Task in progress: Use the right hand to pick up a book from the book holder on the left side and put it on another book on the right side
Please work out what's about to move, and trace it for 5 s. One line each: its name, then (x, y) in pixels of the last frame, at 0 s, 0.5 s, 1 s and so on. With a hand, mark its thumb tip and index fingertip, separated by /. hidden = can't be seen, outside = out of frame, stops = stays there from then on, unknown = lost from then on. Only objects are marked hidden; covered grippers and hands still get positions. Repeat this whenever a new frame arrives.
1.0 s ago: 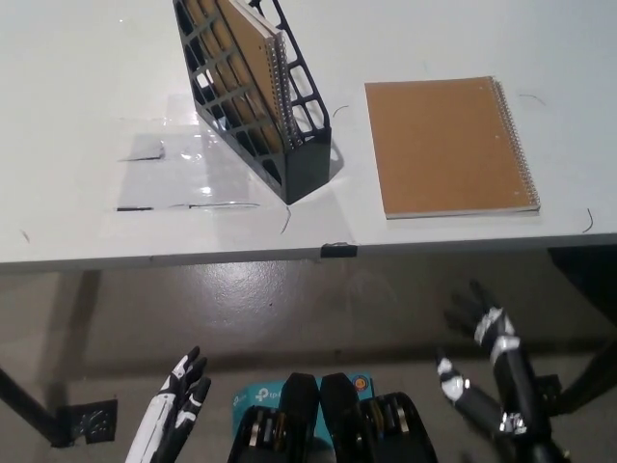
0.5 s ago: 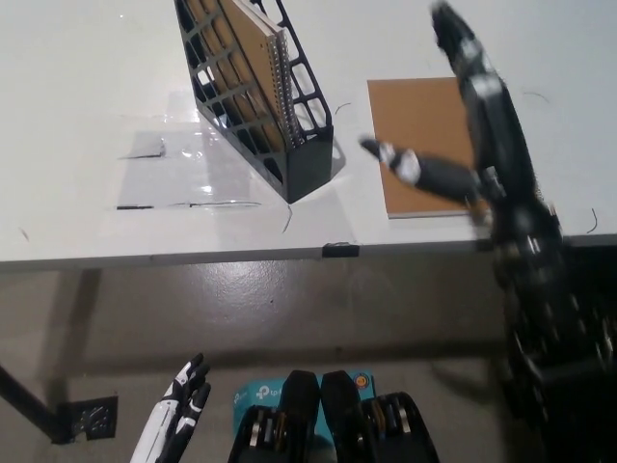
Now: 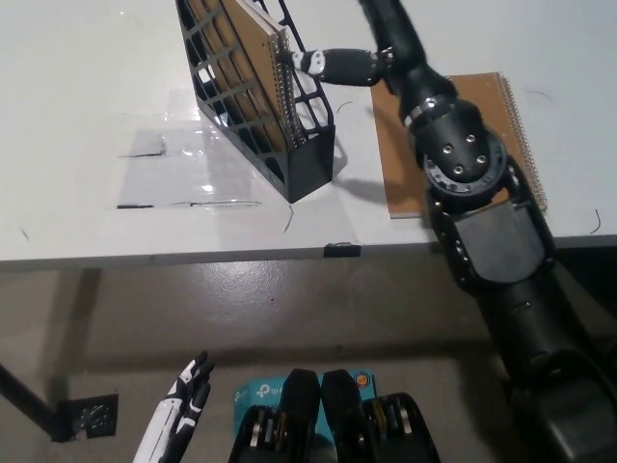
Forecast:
brown spiral notebook: (245, 69) (245, 69) (245, 69) (245, 69) (244, 70) (245, 67) (262, 48) (294, 21) (393, 10) (464, 33) (469, 104)
left robot hand: (207, 384)/(205, 352) (215, 382)/(211, 349) (225, 384)/(217, 349) (230, 383)/(220, 350) (229, 380)/(221, 347) (235, 379)/(221, 346) (235, 377)/(224, 342) (232, 374)/(227, 343) (233, 375)/(228, 344) (234, 380)/(227, 348) (236, 390)/(224, 357)
right robot hand: (279, 57)/(342, 0) (247, 72)/(302, 0) (239, 93)/(282, 0) (239, 97)/(273, 1) (240, 86)/(261, 8) (260, 58)/(276, 21) (276, 41)/(305, 0) outside outside outside (503, 0)/(521, 0)

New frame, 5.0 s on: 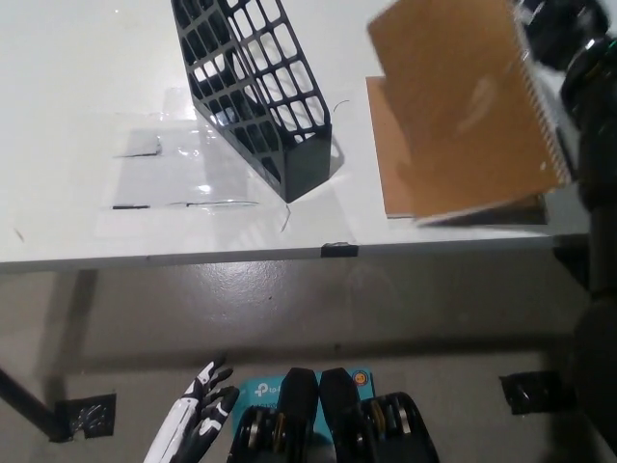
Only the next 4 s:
brown spiral notebook: (469, 104) (424, 174) (443, 164) (446, 104) (444, 117) (443, 123) (443, 123) (441, 124) (440, 126)
left robot hand: (236, 390)/(224, 357) (238, 390)/(227, 359) (237, 391)/(227, 360) (236, 391)/(227, 360) (238, 387)/(229, 356) (231, 381)/(228, 349) (229, 366)/(229, 334) (232, 338)/(232, 307) (224, 316)/(227, 283)
right robot hand: (503, 0)/(521, 0) (455, 64)/(463, 77) (495, 62)/(501, 73) outside (532, 0)/(564, 0) (528, 0)/(570, 0) (524, 53)/(583, 0) (509, 191)/(571, 114) (445, 303)/(494, 209)

